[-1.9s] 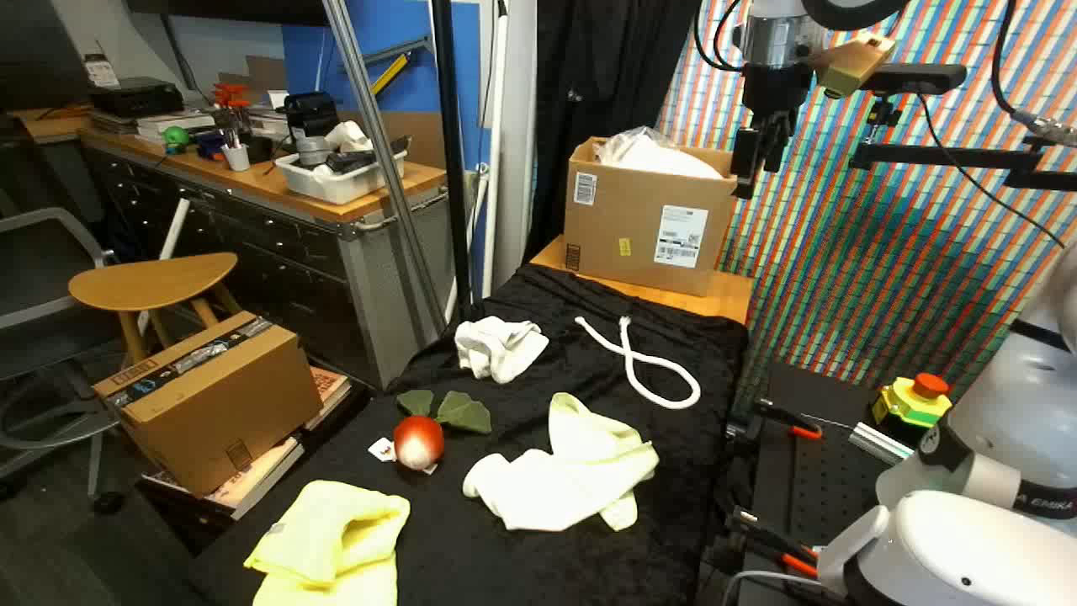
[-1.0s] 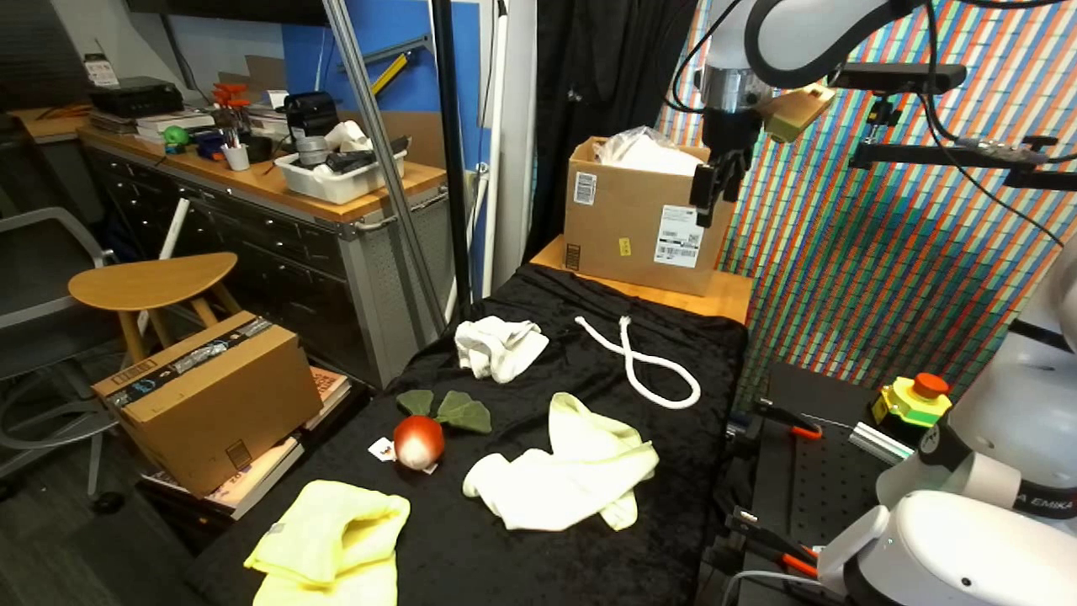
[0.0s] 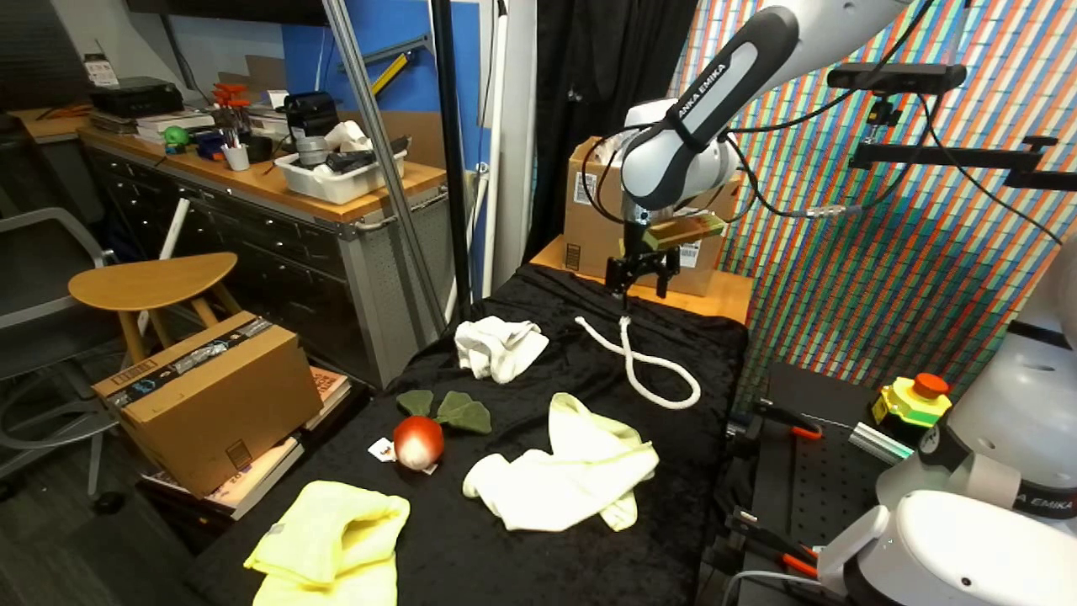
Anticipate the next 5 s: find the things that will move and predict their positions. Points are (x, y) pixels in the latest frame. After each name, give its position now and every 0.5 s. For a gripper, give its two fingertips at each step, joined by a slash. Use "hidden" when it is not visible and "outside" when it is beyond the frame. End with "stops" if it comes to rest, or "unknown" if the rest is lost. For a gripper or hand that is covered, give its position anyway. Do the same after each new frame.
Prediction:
white rope: (644, 364) (644, 364) (644, 364) (644, 364) (644, 364) (645, 364) (646, 365) (646, 365) (644, 357) (644, 332) (654, 304)
gripper: (660, 296)/(625, 308) (634, 311)/(595, 317) (631, 327)/(592, 331) (636, 334)/(598, 337) (641, 336)/(602, 338) (634, 339)/(607, 340) (622, 342)/(617, 342) (622, 343)/(617, 343) (618, 318)/(614, 318) (630, 260)/(625, 260) (652, 214)/(647, 215)

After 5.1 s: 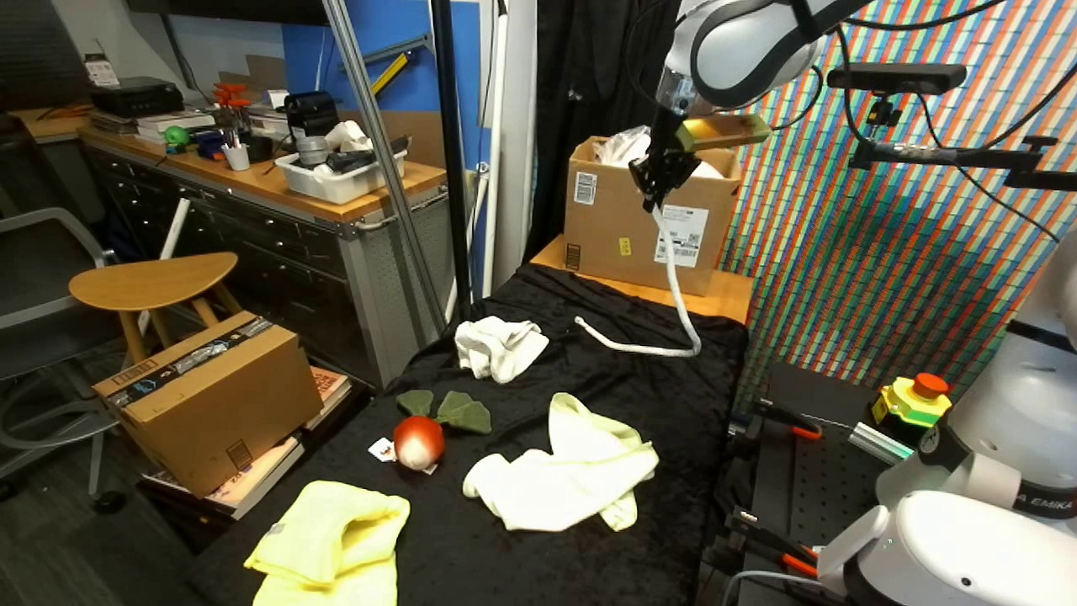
white rope: (656, 300) (657, 260) (671, 241) (674, 272) (676, 303) (675, 327) (645, 363) (596, 433) (567, 446) (564, 422) (574, 436)
gripper: (654, 207)/(649, 208) (675, 156)/(670, 158) (685, 133)/(681, 136) (671, 170)/(669, 175) (668, 223)/(668, 230) (672, 243)/(673, 251) (624, 274)/(622, 282) (553, 336)/(548, 343) (521, 324)/(514, 328) (534, 290)/(528, 292) (585, 336)/(579, 339)

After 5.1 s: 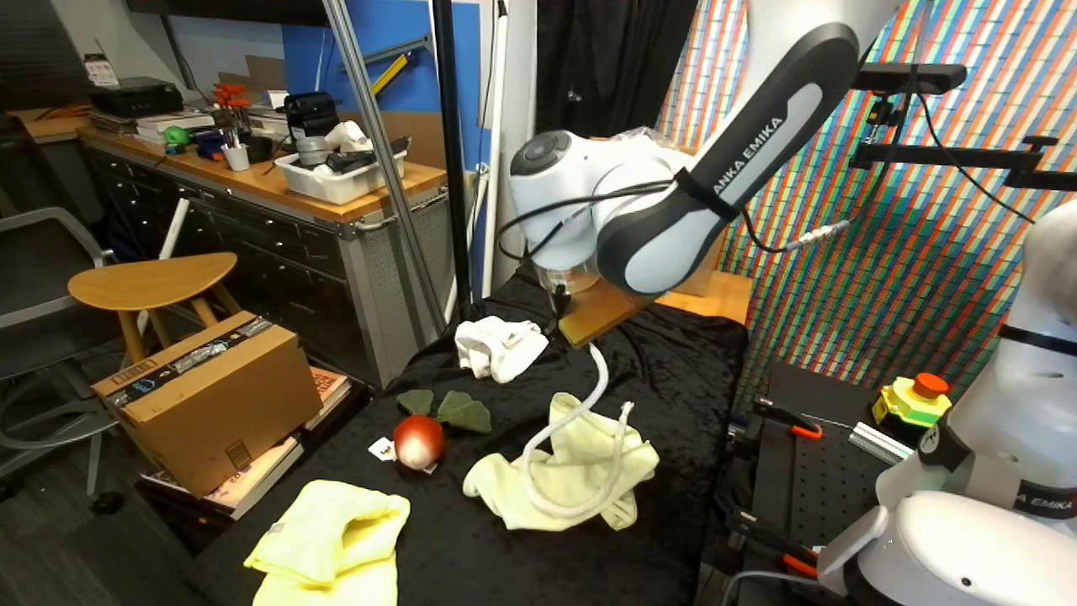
white rope: (576, 438) (582, 457) (585, 463) stops
gripper: (592, 345)/(587, 348) (619, 404)/(615, 409) (618, 417)/(608, 432) (617, 394)/(589, 433) (600, 358)/(565, 398) (568, 304)/(534, 341) (526, 252)/(498, 290) (508, 280)/(485, 317) (505, 302)/(486, 336) (501, 308)/(483, 338) (500, 322)/(482, 351)

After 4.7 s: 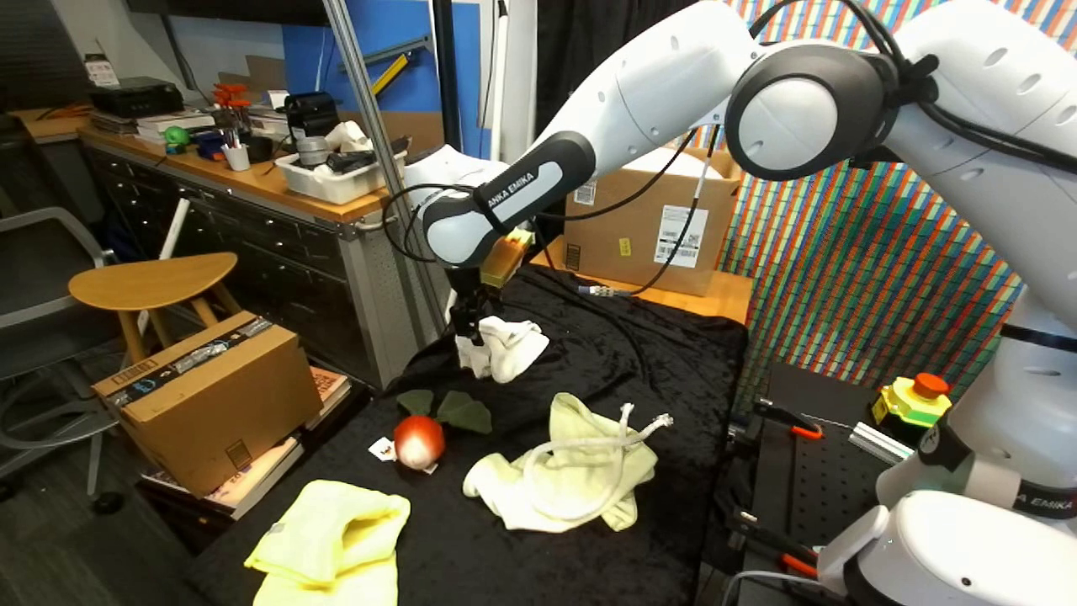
small white cloth: (500, 348) (500, 348) (500, 348) (500, 348) (498, 339) (502, 328) (524, 335) (557, 367) (564, 416) (562, 449) (562, 449)
gripper: (500, 312)/(482, 342) (502, 325)/(485, 355) (504, 329)/(487, 359) (502, 339)/(493, 355) (496, 332)/(493, 337) (506, 309)/(503, 314) (528, 309)/(527, 314) (569, 342)/(569, 348) (573, 393)/(573, 401) (571, 390)/(566, 424) (542, 371)/(528, 421)

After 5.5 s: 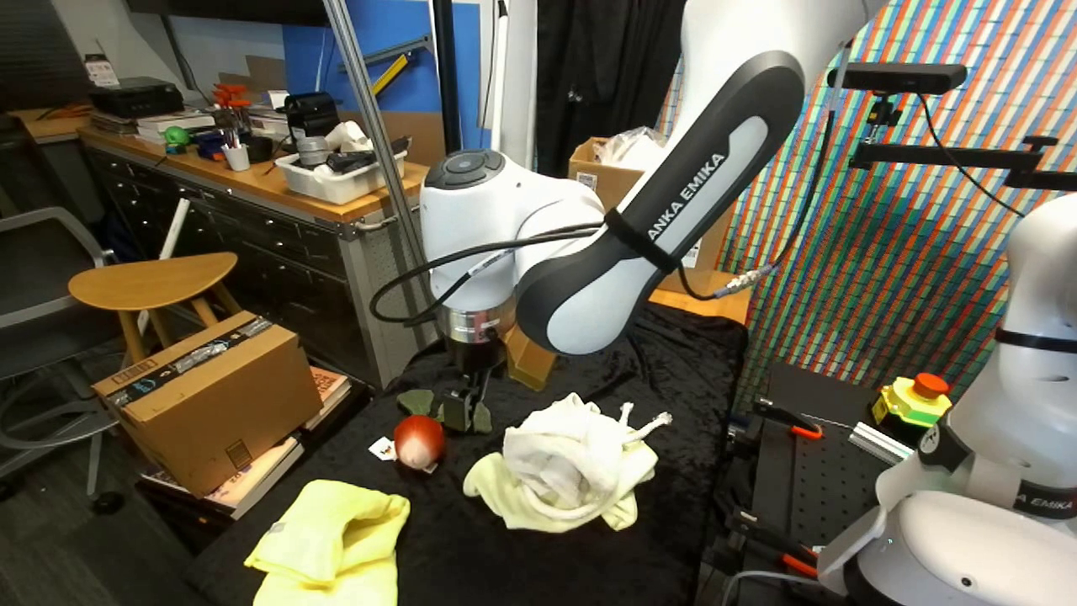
red plush radish with green leaves: (433, 428) (433, 428) (433, 428) (433, 428) (433, 428) (435, 428) (439, 429) (456, 414) (478, 397) (531, 390) (555, 402)
gripper: (494, 376)/(470, 425) (463, 405)/(433, 453) (441, 414)/(405, 459) (433, 409)/(396, 451) (433, 407)/(398, 448) (437, 418)/(410, 452) (430, 427)/(420, 439) (432, 426)/(426, 434) (467, 395)/(461, 403) (520, 382)/(515, 391) (546, 400)/(541, 409)

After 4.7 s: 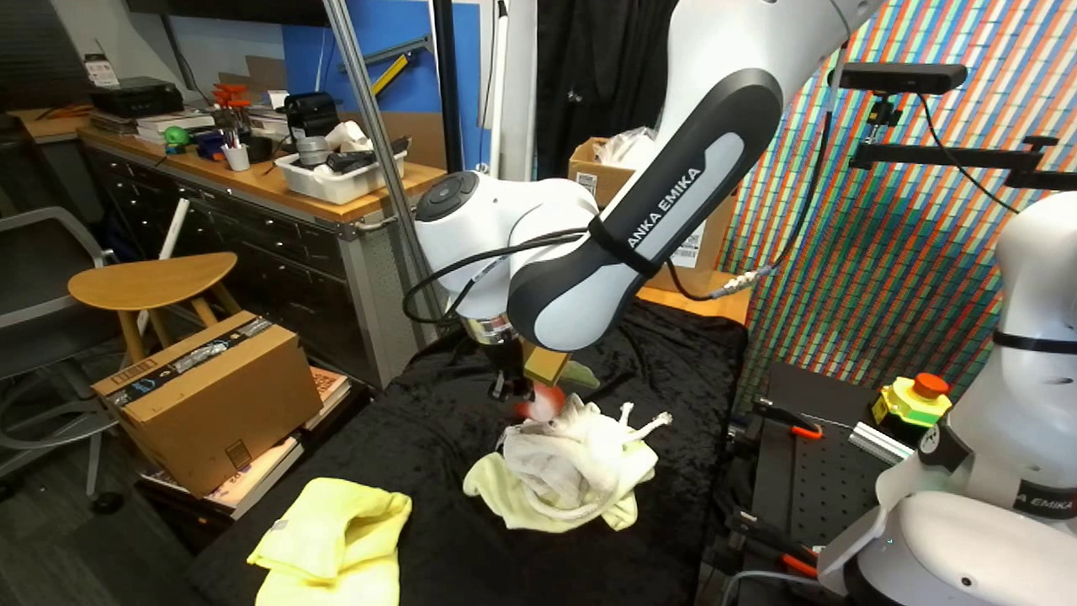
red plush radish with green leaves: (549, 389) (557, 408) stops
gripper: (537, 387)/(532, 396) (545, 410)/(540, 419) (552, 430)/(547, 439) (555, 423)/(542, 444) (563, 403)/(537, 447) (557, 386)/(531, 433) (527, 380)/(503, 433) (477, 389)/(455, 450) (432, 428)/(407, 492) (402, 453)/(388, 520) (365, 471)/(368, 539)

